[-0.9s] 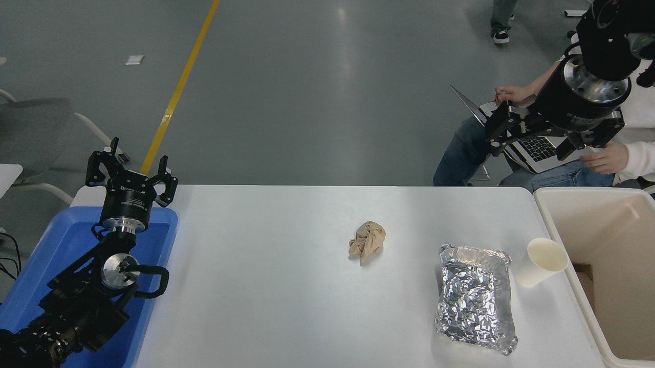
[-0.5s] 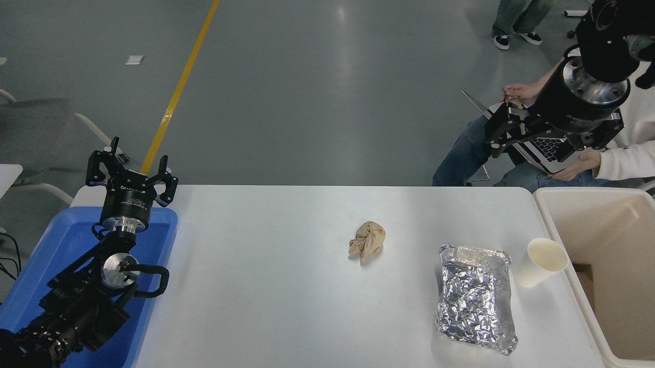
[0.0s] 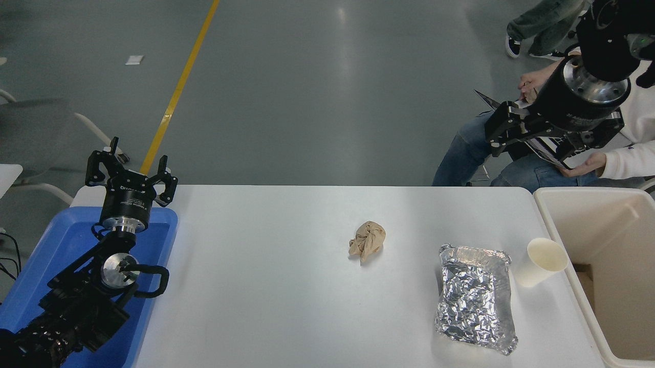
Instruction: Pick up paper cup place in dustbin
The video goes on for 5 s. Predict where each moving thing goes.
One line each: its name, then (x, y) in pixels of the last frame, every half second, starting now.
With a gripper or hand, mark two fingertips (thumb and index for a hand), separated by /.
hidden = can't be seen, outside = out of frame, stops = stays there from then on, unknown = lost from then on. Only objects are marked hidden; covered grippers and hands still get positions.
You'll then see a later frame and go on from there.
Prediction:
white paper cup: (540, 263) (540, 263) (540, 263) (540, 263) (540, 263) (540, 263) (540, 263) (538, 263) (540, 254) (552, 213) (559, 150)
silver laptop: (540, 135) (544, 135) (545, 131) (547, 129) (550, 129) stops
seated person's left-side hand: (521, 80)/(521, 93) (510, 91)/(509, 101) stops
seated person's right-side hand: (578, 164)/(560, 172) (578, 149)/(558, 174) (576, 152)/(557, 173) (576, 153)/(557, 173) (578, 154)/(557, 174) (577, 154)/(557, 174) (577, 154)/(557, 174) (577, 155)/(557, 174) (579, 153)/(558, 172) (584, 149)/(560, 170) outside
walking person's hand: outside outside outside outside outside (109, 5)/(102, 7) (215, 15)/(209, 20) (298, 18)/(292, 23) (357, 16)/(352, 20) (416, 24)/(410, 30) outside
robot's right gripper: (497, 152)/(557, 157) (498, 146)/(558, 151) (504, 163)/(563, 167) (537, 201)/(590, 205) (559, 237)/(608, 249) (555, 246)/(601, 263) (554, 252)/(582, 264) (561, 266)/(561, 266) (560, 270)/(560, 270) (581, 217)/(581, 217) (596, 139)/(596, 139)

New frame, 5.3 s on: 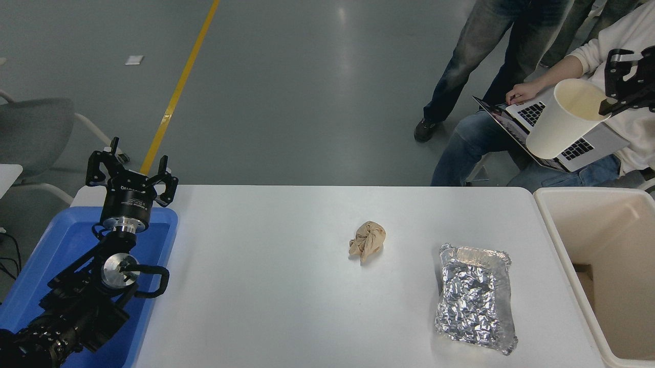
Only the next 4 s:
white paper cup: (566, 119) (576, 117) (639, 179) (650, 211) hidden (654, 252) hidden hidden hidden
seated person's left-side hand: (507, 94)/(509, 103) (508, 94)/(510, 104) (507, 94)/(509, 103) (508, 95)/(510, 104) (508, 94)/(510, 103) (507, 94)/(509, 103) (507, 93)/(509, 103) (545, 82)/(548, 93) (600, 67)/(605, 80)
seated person's right-side hand: outside outside outside outside outside (583, 156)/(569, 181) (576, 149)/(566, 177) (593, 119)/(579, 139) (618, 73)/(601, 82)
robot's right gripper: (606, 111)/(606, 111) (619, 111)/(619, 111) outside outside outside outside outside (647, 220)/outside (546, 195)/(602, 211)

